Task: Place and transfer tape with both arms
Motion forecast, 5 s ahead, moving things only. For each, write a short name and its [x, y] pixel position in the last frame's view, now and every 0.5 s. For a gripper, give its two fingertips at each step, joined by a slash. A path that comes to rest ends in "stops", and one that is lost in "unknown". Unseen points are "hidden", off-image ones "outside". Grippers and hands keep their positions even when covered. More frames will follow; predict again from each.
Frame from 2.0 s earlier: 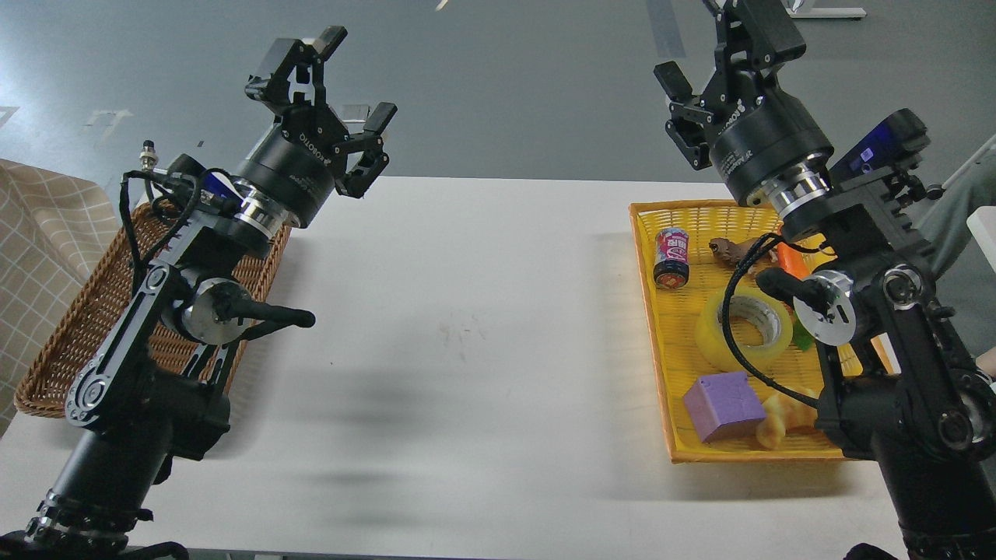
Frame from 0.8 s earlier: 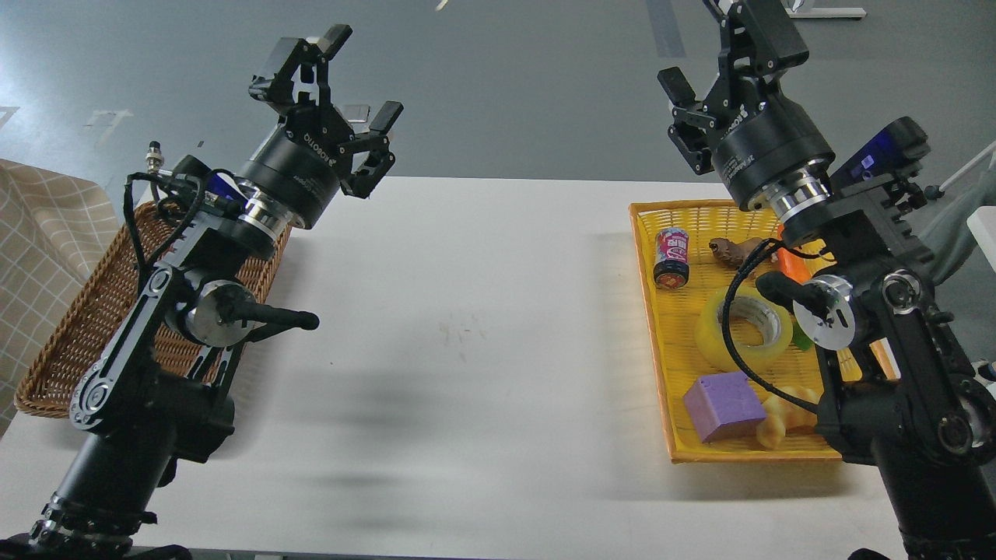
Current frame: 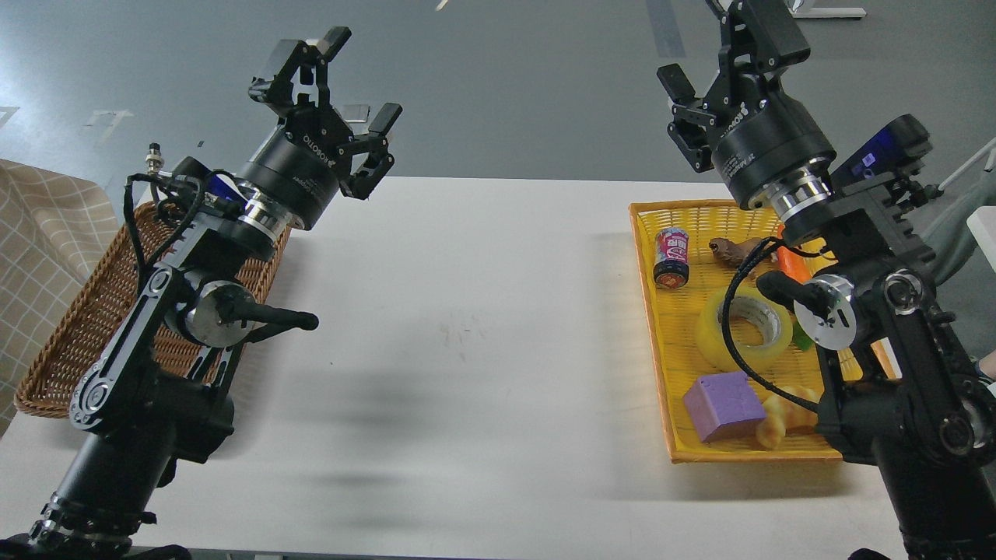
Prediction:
robot's left gripper: [342, 30]/[391, 101] [340, 22]/[390, 93] [339, 26]/[389, 96] [337, 26]/[388, 96] [338, 20]/[389, 91] [341, 18]/[392, 90] [338, 15]/[391, 87] [340, 6]/[396, 78] stops
robot's right gripper: outside/[666, 62] outside/[658, 51] outside/[651, 60] outside/[637, 69] outside/[648, 72] outside/[650, 69] outside/[689, 57] outside/[678, 67] outside/[675, 65] outside/[686, 62] outside/[726, 68]

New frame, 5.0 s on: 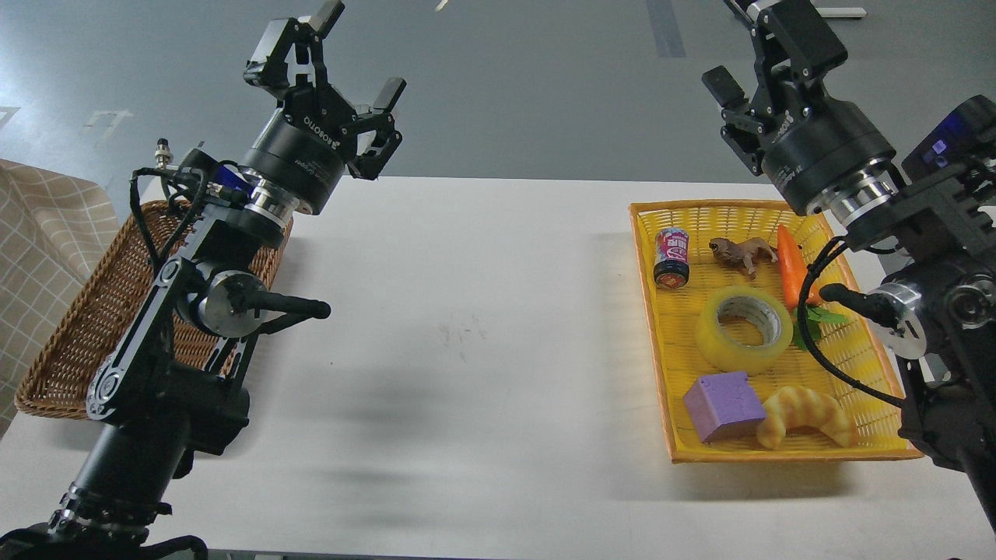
robot's left gripper: [336, 6]/[394, 76] [332, 6]/[390, 77] [324, 5]/[383, 75] [326, 2]/[386, 72] [324, 5]/[384, 75] [323, 6]/[383, 76] [316, 5]/[378, 75] [316, 9]/[377, 77] [315, 8]/[376, 77] [315, 12]/[376, 81] [305, 9]/[367, 77]
robot's right gripper: outside/[729, 69] [760, 113]/[806, 138] [799, 200]/[857, 215] [794, 272]/[851, 289] [790, 302]/[845, 313] [774, 305]/[822, 312] [760, 308]/[806, 311] [752, 319]/[796, 318] [754, 322]/[797, 320] [766, 331]/[786, 330] [765, 336]/[780, 336]

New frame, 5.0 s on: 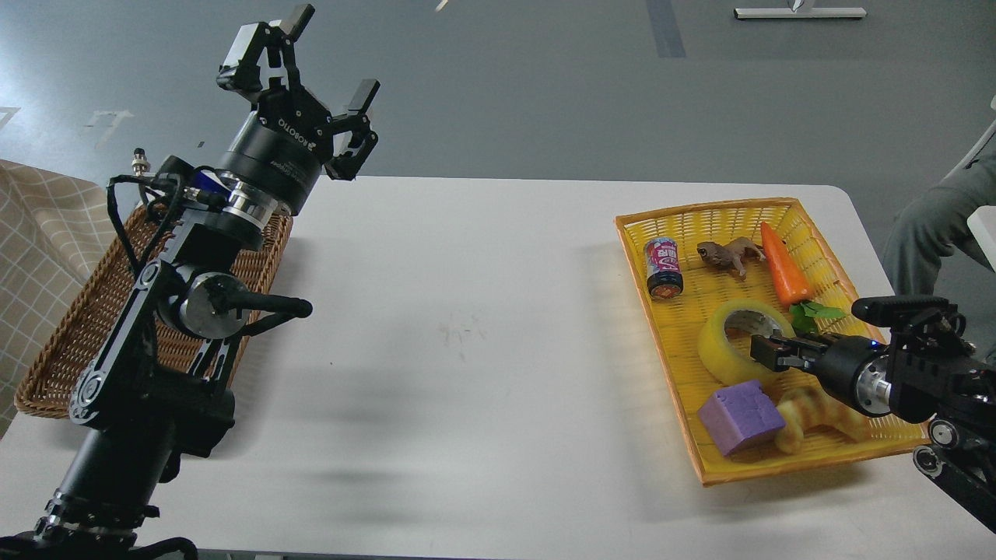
yellow tape roll: [745, 341] [747, 339] [755, 279] [611, 175] [464, 291] [469, 321] [477, 336] stops
robot's left gripper: [305, 9]/[367, 77] [305, 10]/[367, 78] [305, 13]/[367, 81] [304, 16]/[366, 83] [296, 14]/[359, 81] [282, 14]/[347, 80] [279, 14]/[344, 80] [273, 16]/[338, 82] [275, 15]/[340, 81] [268, 0]/[337, 68] outside/[305, 39]
robot's right gripper: [765, 336]/[780, 336] [769, 332]/[782, 331] [777, 252]/[792, 252] [606, 169]/[619, 168] [479, 278]/[490, 274] [482, 310]/[497, 303] [486, 314]/[508, 304] [476, 215]/[533, 209] [572, 80]/[629, 90] [752, 1]/[725, 76] outside/[766, 56]

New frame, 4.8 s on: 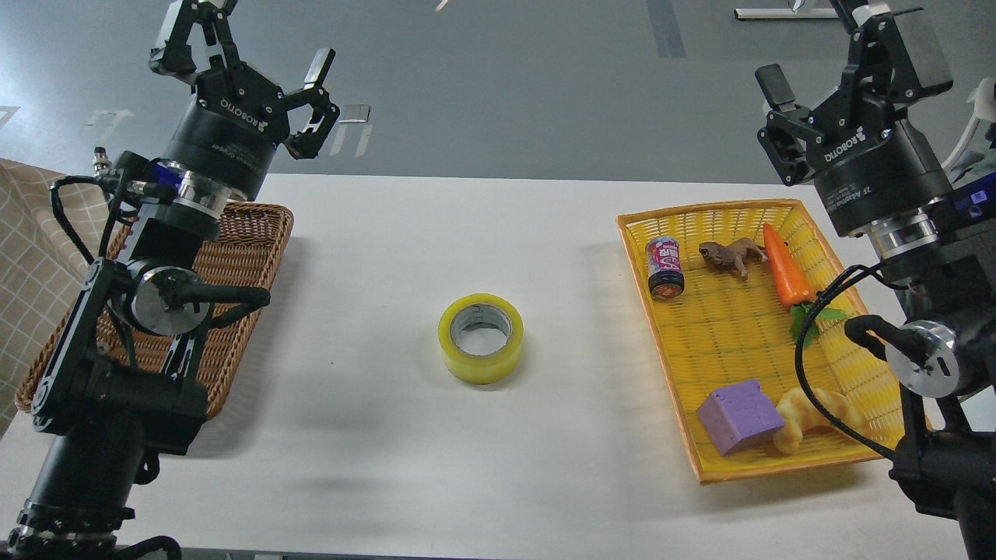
yellow tape roll: [479, 339] [479, 339] [479, 339] [479, 339] [479, 339] [479, 339] [479, 339] [479, 339] [476, 340] [469, 340] [460, 329]
robot's left gripper: outside/[321, 46] outside/[310, 50] outside/[293, 22] [407, 93]/[376, 114] [518, 242]/[469, 217] [543, 294]/[498, 263] [514, 297]/[469, 266] [485, 314]/[442, 283] [465, 319]/[450, 308] [453, 323]/[453, 323] [445, 308]/[445, 308]
robot's right gripper: outside/[769, 62] outside/[742, 43] outside/[726, 17] outside/[729, 31] outside/[737, 8] outside/[788, 10] outside/[804, 31] outside/[802, 43] outside/[796, 62] [885, 6]/[790, 78] [889, 27]/[796, 95]

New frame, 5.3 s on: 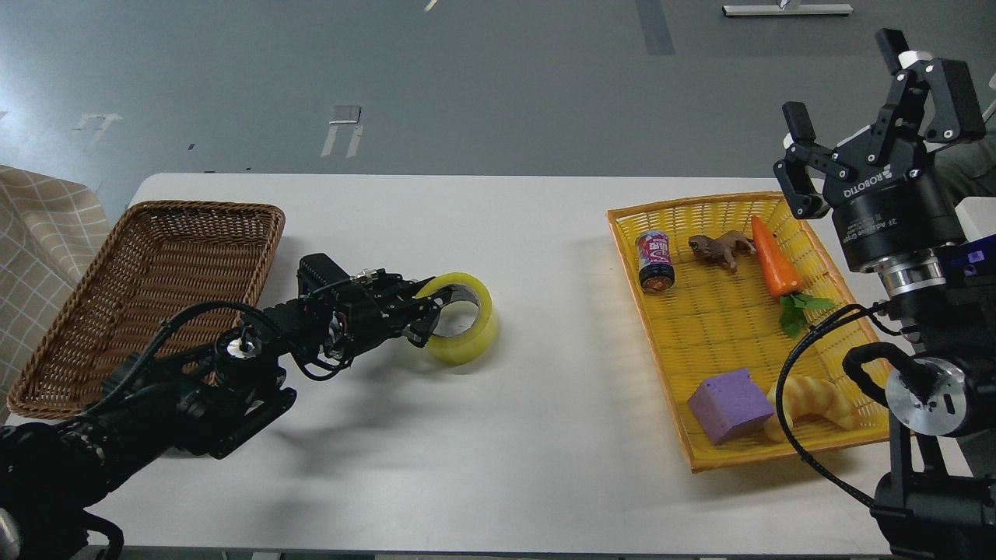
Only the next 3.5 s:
yellow tape roll: [454, 319] [447, 205] [327, 135] [219, 200] [191, 247] [170, 259] stops
robot's left gripper: [444, 290]/[444, 290] [427, 174]/[427, 174] [270, 110]/[270, 110] [186, 175]/[186, 175] [160, 234]/[160, 234] [148, 241]/[90, 234] [143, 232]/[79, 231] [141, 62]/[110, 96]
robot's right gripper: [888, 31]/[797, 98] [884, 38]/[795, 105] [880, 47]/[792, 113] [870, 52]/[784, 117] [864, 58]/[781, 122] stops

